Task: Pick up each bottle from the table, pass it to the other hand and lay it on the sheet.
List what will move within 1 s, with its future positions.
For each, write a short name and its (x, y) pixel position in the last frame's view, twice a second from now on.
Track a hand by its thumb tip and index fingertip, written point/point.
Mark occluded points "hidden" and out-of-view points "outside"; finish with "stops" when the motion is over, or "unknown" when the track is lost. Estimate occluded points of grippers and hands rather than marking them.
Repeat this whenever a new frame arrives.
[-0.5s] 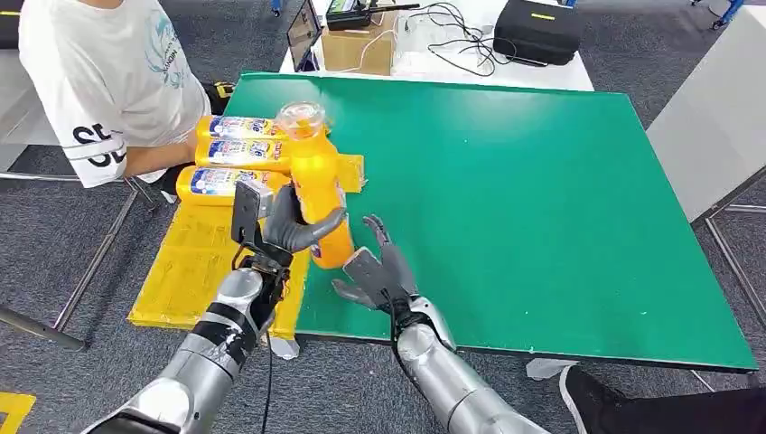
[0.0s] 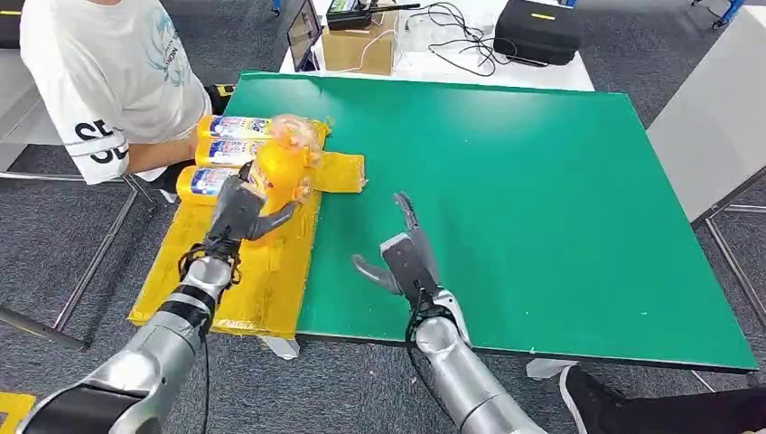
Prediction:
orange drink bottle: (274, 182) (243, 248) (245, 249)
left robot hand: (296, 205)/(256, 163) (245, 270)/(257, 228) (247, 270)/(261, 229)
right robot hand: (354, 258)/(397, 195) (370, 247)/(415, 186) (369, 245)/(415, 181)

